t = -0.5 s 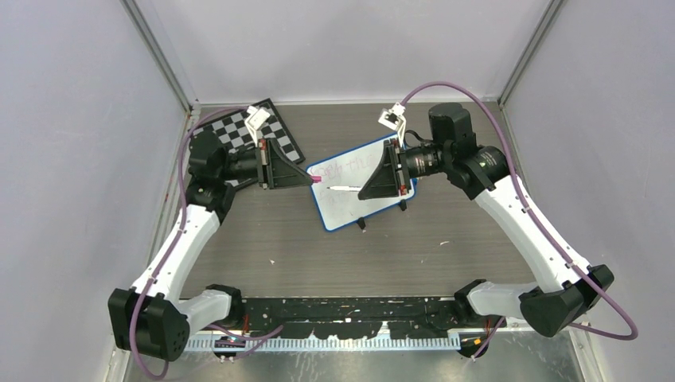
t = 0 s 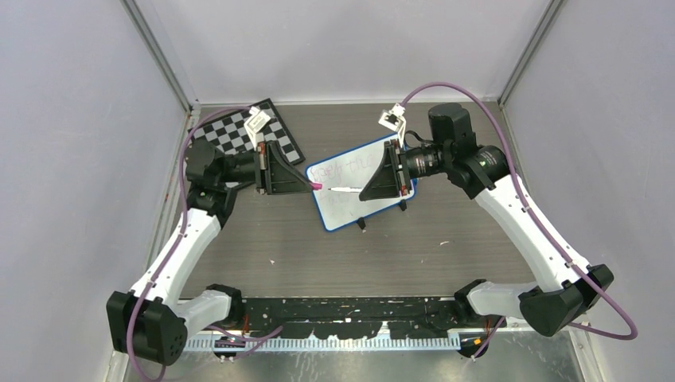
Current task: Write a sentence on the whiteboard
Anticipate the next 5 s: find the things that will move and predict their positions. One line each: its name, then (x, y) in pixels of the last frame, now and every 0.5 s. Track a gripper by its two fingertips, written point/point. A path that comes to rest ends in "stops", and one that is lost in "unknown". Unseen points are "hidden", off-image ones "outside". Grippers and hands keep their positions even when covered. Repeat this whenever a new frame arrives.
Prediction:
white marker pen: (354, 190) (352, 189) (350, 188) (353, 188) (356, 190) (354, 198) (357, 205) (365, 205) (364, 200) (352, 185) (345, 175)
magenta marker cap: (315, 186) (318, 186) (321, 187) (326, 187) (329, 187) (331, 187) (336, 187) (342, 188) (341, 184) (328, 172) (321, 165)
robot's left gripper: (313, 185)/(313, 186) (317, 185)/(317, 186) (320, 187)/(319, 188) (327, 187)/(326, 187) (329, 188)/(329, 189) (331, 185)/(331, 185) (340, 180)/(339, 180) (347, 184)/(347, 184) (349, 183)/(349, 183) (330, 169)/(330, 169) (321, 157)/(321, 157)
robot's right gripper: (360, 196)/(360, 195) (359, 195)/(359, 194) (358, 195)/(358, 194) (351, 193)/(352, 192) (349, 196)/(349, 194) (345, 209)/(346, 207) (349, 210)/(350, 209) (357, 212)/(358, 211) (359, 210)/(360, 208) (347, 186)/(357, 173) (346, 176)/(355, 169)

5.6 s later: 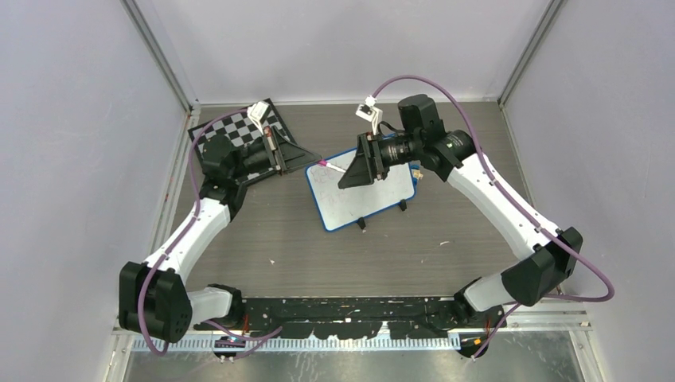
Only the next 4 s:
white marker pen: (346, 172) (347, 174) (349, 175) (349, 196) hidden (323, 190) (260, 195) (260, 213) (264, 221)
magenta marker cap: (321, 161) (322, 164) (323, 165) (321, 189) hidden hidden (242, 213) (245, 228) (248, 234)
robot's left gripper: (320, 156)/(320, 155) (322, 160)/(322, 159) (306, 164)/(308, 162) (312, 174)/(318, 195) (333, 205)/(331, 217) (310, 195)/(311, 196) (253, 198)/(254, 199) (254, 229)/(255, 230) (254, 225)/(263, 232)
robot's right gripper: (339, 185)/(344, 182) (341, 187)/(342, 187) (345, 188)/(346, 187) (346, 208)/(347, 208) (344, 219)/(344, 219) (366, 187)/(372, 188) (433, 168)/(444, 172) (443, 197)/(459, 203) (446, 197)/(464, 202)

